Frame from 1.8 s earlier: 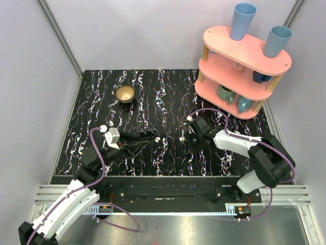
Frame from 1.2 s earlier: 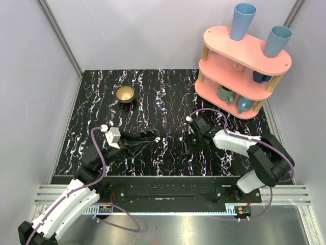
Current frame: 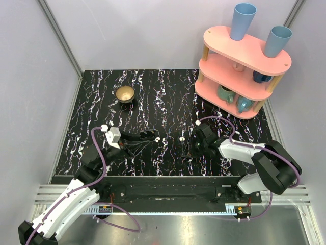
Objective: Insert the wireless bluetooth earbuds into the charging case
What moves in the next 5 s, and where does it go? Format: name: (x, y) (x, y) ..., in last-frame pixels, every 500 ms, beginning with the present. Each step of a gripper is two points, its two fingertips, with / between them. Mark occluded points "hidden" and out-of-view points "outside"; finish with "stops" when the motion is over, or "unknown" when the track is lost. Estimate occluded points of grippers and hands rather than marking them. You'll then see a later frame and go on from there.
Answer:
right gripper: (185, 148)/(185, 156) (185, 146)/(185, 153) (184, 144)/(184, 151) (183, 144)/(184, 151) (182, 145)/(183, 151) (181, 146)/(183, 151) (180, 146)/(182, 150) (179, 146)/(181, 150) (182, 140)/(184, 145) (183, 141)/(184, 149) (181, 141)/(181, 148)

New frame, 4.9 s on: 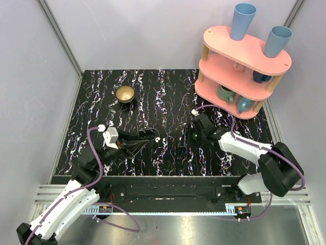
black charging case: (146, 134) (146, 134) (147, 134) (147, 134) (147, 134) (147, 134) (147, 134) (148, 135) (151, 140) (155, 147) (155, 149)
left gripper: (148, 133)/(149, 140) (148, 133)/(149, 140) (148, 133)/(149, 140) (148, 133)/(149, 140) (148, 134)/(149, 140) (148, 134)/(149, 140) (148, 134)/(149, 140) (149, 135)/(150, 141) (152, 139)/(152, 146) (155, 146)/(155, 153) (155, 148)/(155, 156)
right gripper: (181, 140)/(180, 148) (183, 145)/(184, 151) (180, 145)/(182, 149) (179, 144)/(181, 149) (180, 146)/(181, 149) (179, 147)/(180, 149) (178, 143)/(179, 145) (177, 134)/(178, 136) (175, 128)/(176, 130) (164, 148)/(165, 150) (161, 150)/(162, 152)

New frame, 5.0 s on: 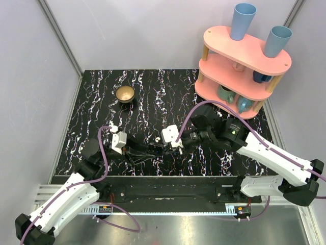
black charging case: (155, 150) (154, 149) (153, 148) (151, 147) (150, 145) (148, 142) (144, 133) (140, 125) (134, 128) stops
left gripper: (155, 148)/(155, 156) (155, 148)/(156, 155) (154, 147)/(155, 154) (153, 145)/(153, 152) (152, 144)/(153, 150) (149, 140)/(151, 146) (144, 132)/(147, 138) (140, 125)/(143, 130) (134, 127)/(136, 133) stops
right gripper: (160, 150)/(161, 152) (159, 149)/(160, 151) (156, 147)/(158, 149) (156, 144)/(158, 148) (158, 141)/(159, 147) (162, 129)/(161, 143) (175, 113)/(167, 126) (179, 110)/(180, 125) (158, 123)/(167, 134) (140, 130)/(144, 134) (139, 130)/(142, 133)

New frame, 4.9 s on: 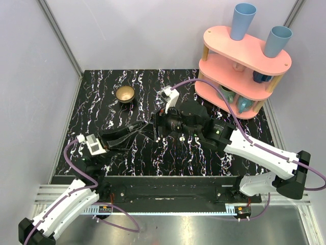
black charging case: (136, 126) (135, 128) (134, 128) (128, 126) (123, 127) stops
left gripper: (135, 126)/(139, 132) (135, 128)/(139, 134) (134, 128)/(137, 134) (128, 127)/(132, 133) (124, 128)/(128, 133) stops
right gripper: (139, 130)/(143, 133) (138, 126)/(141, 129) (140, 122)/(142, 125) (157, 113)/(160, 115) (163, 128)/(163, 135) (154, 138)/(154, 147) (150, 141)/(154, 150) (151, 144)/(156, 152) (153, 147)/(157, 154) (155, 150)/(159, 155) (158, 152)/(161, 156)

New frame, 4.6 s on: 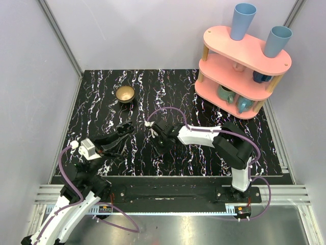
right gripper: (155, 151)/(159, 156) (159, 153)/(161, 156) (157, 141)/(159, 143) (156, 126)/(156, 127) (133, 127)/(134, 129) (125, 126)/(126, 128) (124, 126)/(125, 128) (123, 128)/(124, 130) (123, 129)/(123, 132) (122, 128)/(121, 135) (131, 118)/(123, 130)

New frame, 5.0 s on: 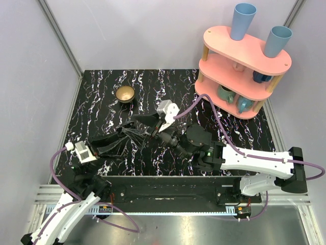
black charging case: (125, 128) (128, 131) (135, 135) (137, 138) (139, 131) (141, 124) (153, 120) (166, 113) (170, 115) (172, 119) (172, 121)
left gripper: (125, 130)/(129, 136) (128, 131)/(132, 137) (134, 135)/(137, 141) (138, 137)/(141, 144) (140, 130)/(142, 136) (141, 122)/(142, 127) (153, 118)/(153, 123) (165, 110)/(164, 115) (169, 113)/(168, 117) (171, 116)/(170, 121) (172, 119)/(170, 124)
right gripper: (132, 117)/(123, 130) (145, 108)/(132, 119) (138, 108)/(148, 125) (136, 118)/(141, 133) (148, 123)/(154, 136) (169, 125)/(173, 140) (174, 131)/(180, 145) (179, 132)/(186, 146) (184, 132)/(190, 147) (185, 132)/(191, 147) (186, 132)/(193, 147)

